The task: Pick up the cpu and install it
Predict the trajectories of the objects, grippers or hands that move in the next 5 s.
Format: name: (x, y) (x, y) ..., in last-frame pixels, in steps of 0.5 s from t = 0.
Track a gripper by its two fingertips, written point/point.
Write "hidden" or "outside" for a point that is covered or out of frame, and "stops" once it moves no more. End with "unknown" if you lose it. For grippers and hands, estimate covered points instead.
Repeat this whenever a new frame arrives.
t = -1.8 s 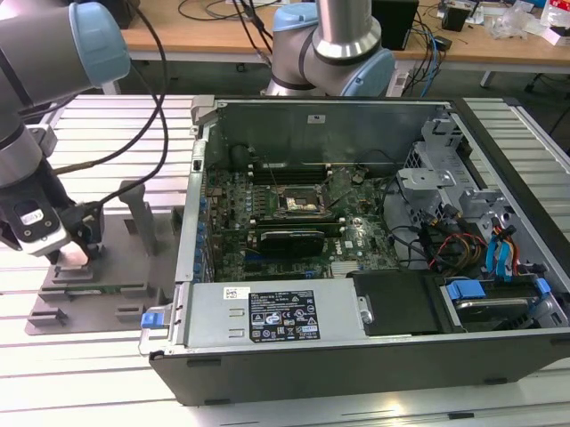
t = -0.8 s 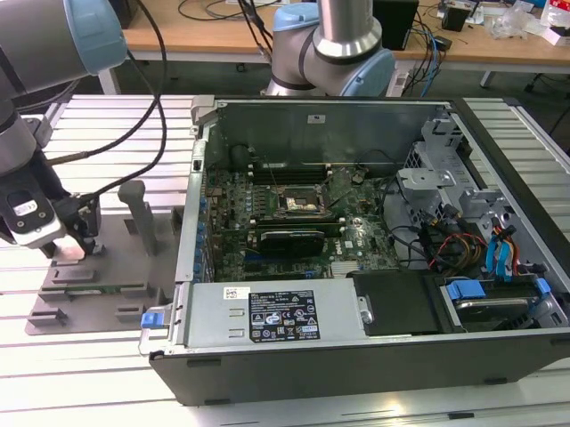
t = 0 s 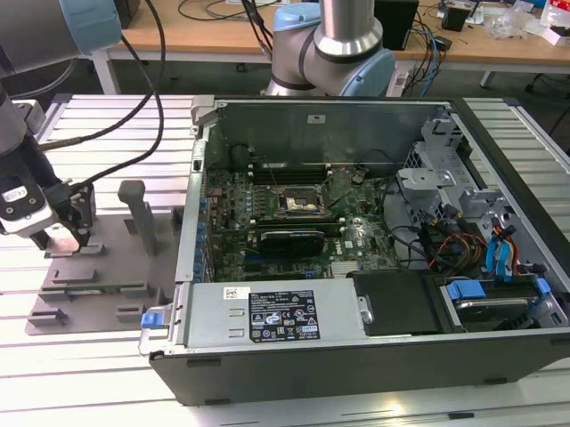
silver square CPU: (61, 240) (58, 236) (54, 232) (51, 228) (48, 224) (45, 220) (42, 216) (39, 212) (35, 207) (31, 202) (26, 195)
gripper: (83, 246)/(49, 250) (80, 242)/(46, 245) (78, 238)/(43, 241) (74, 233)/(38, 236) (72, 229)/(35, 232) (69, 224)/(32, 227) (66, 220)/(28, 223) (63, 216)/(25, 219) (61, 212)/(22, 216) (58, 208)/(19, 211) (53, 201)/(13, 204)

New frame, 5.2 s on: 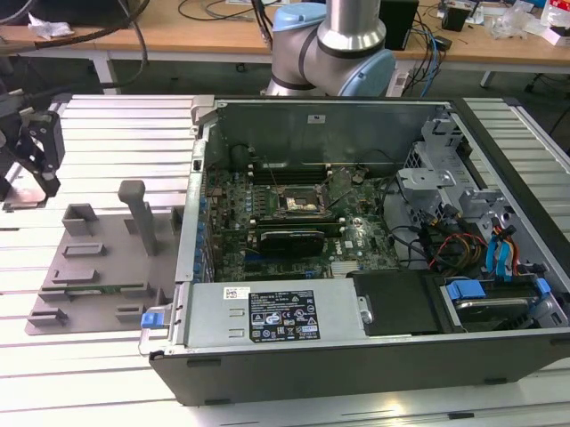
silver square CPU: (24, 193) (20, 186) (14, 179) (8, 170) (2, 158) (0, 148) (0, 140) (0, 132) (0, 126) (0, 116) (0, 110)
gripper: (52, 198)/(11, 201) (47, 192)/(6, 195) (42, 184)/outside (37, 177)/outside (31, 167)/outside (23, 156)/outside (18, 147)/outside (13, 139)/outside (14, 135)/outside (24, 121)/outside (26, 119)/outside

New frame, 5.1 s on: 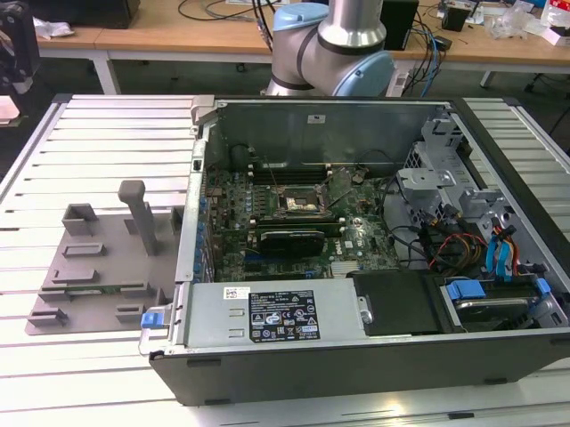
silver square CPU: (0, 109) (19, 109) (40, 109) (61, 109) (75, 109) (95, 109) (116, 109) (134, 109) (149, 109) (162, 109) (175, 109)
gripper: (27, 119)/outside (52, 119)/(6, 121) (72, 119)/(27, 121) (88, 119)/(43, 121) (105, 119)/(61, 122) (124, 119)/(80, 122) (141, 119)/(97, 122) (160, 120)/(117, 122) (176, 120)/(134, 122) (188, 120)/(145, 122) (200, 120)/(158, 122)

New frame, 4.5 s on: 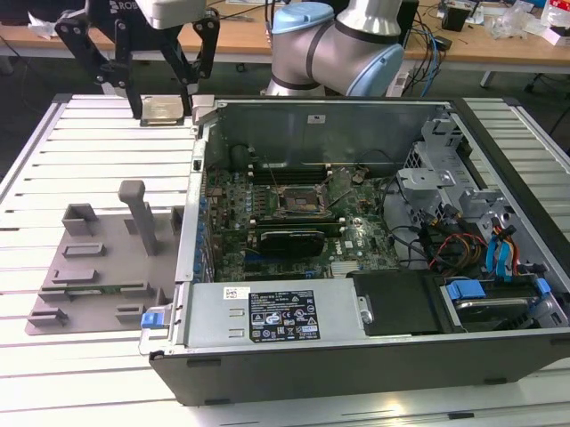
silver square CPU: (162, 109) (175, 109) (186, 109) (194, 109) (202, 109) (223, 109) (245, 109) (254, 109) (266, 110) (278, 111) (289, 116)
gripper: (188, 120)/(145, 122) (200, 120)/(158, 122) (208, 120)/(166, 122) (213, 120)/(171, 122) (224, 120)/(183, 122) (236, 120)/(195, 122) (266, 120)/(225, 122) (273, 120)/(233, 122) (285, 120)/(245, 122) (296, 122)/(257, 124) (308, 129)/(270, 131)

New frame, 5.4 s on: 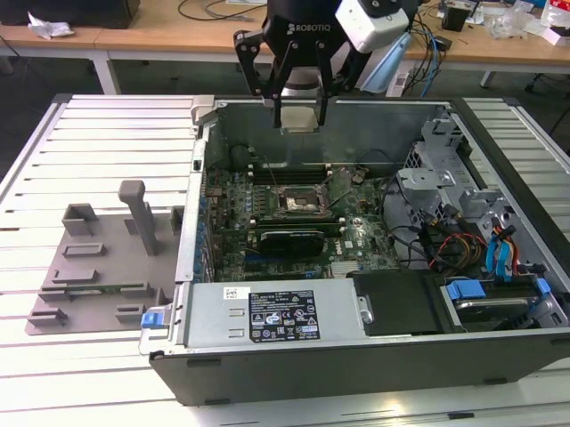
silver square CPU: (299, 119) (308, 121) (315, 123) (322, 125) (329, 127) (335, 129) (336, 133) (335, 139) (333, 146) (332, 154) (331, 157)
gripper: (317, 129)/(280, 131) (326, 131)/(289, 133) (331, 132)/(295, 134) (339, 135)/(304, 137) (344, 137)/(308, 139) (350, 138)/(316, 140) (350, 142)/(317, 144) (348, 148)/(316, 150) (347, 154)/(315, 155) (345, 163)/(314, 165) (344, 165)/(313, 167)

